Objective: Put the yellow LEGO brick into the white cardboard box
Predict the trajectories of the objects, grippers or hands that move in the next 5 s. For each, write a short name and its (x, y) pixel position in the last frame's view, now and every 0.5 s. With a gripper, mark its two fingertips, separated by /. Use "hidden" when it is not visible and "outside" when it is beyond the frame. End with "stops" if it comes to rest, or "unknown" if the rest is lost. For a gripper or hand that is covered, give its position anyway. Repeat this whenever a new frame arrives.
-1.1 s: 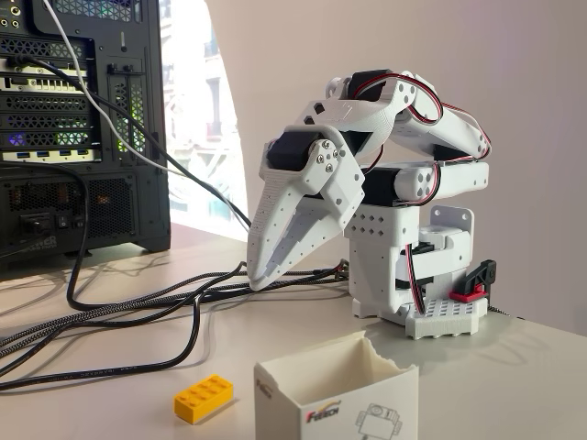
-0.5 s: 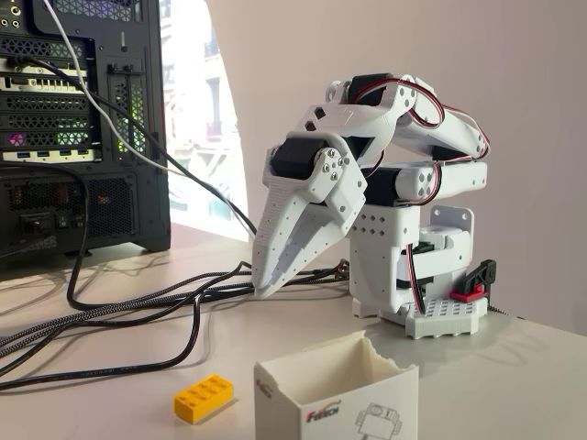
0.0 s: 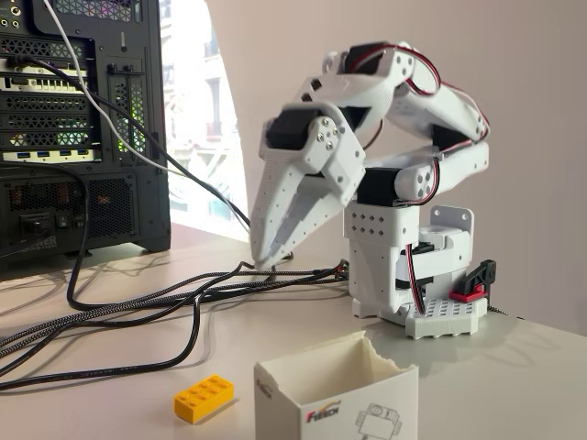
yellow LEGO brick: (204, 399) (204, 399) (204, 399) (204, 399) (204, 399) (204, 399) (220, 399) (225, 318) (306, 278) hidden hidden
gripper: (258, 263)/(258, 263) (223, 267)/(223, 267) (228, 332)/(185, 317) (224, 380)/(156, 351) (224, 397)/(156, 366) (235, 424)/(180, 398) (234, 423)/(212, 414) (228, 340)/(201, 332) (339, 297)/(302, 289) (358, 311)/(307, 299) (321, 287)/(310, 283)

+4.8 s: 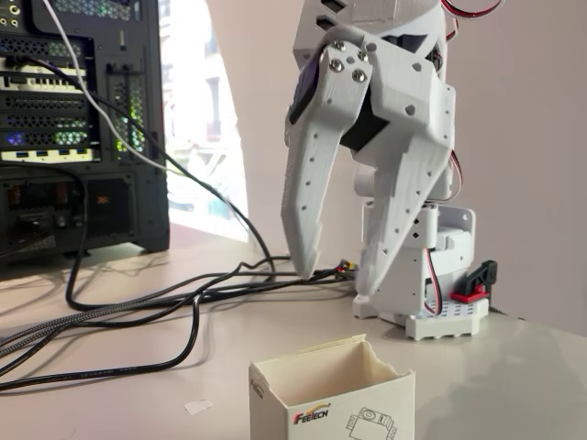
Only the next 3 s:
gripper: (359, 300)/(307, 287) (244, 265)/(244, 265) (247, 264)/(247, 264) (251, 286)/(251, 286) stops

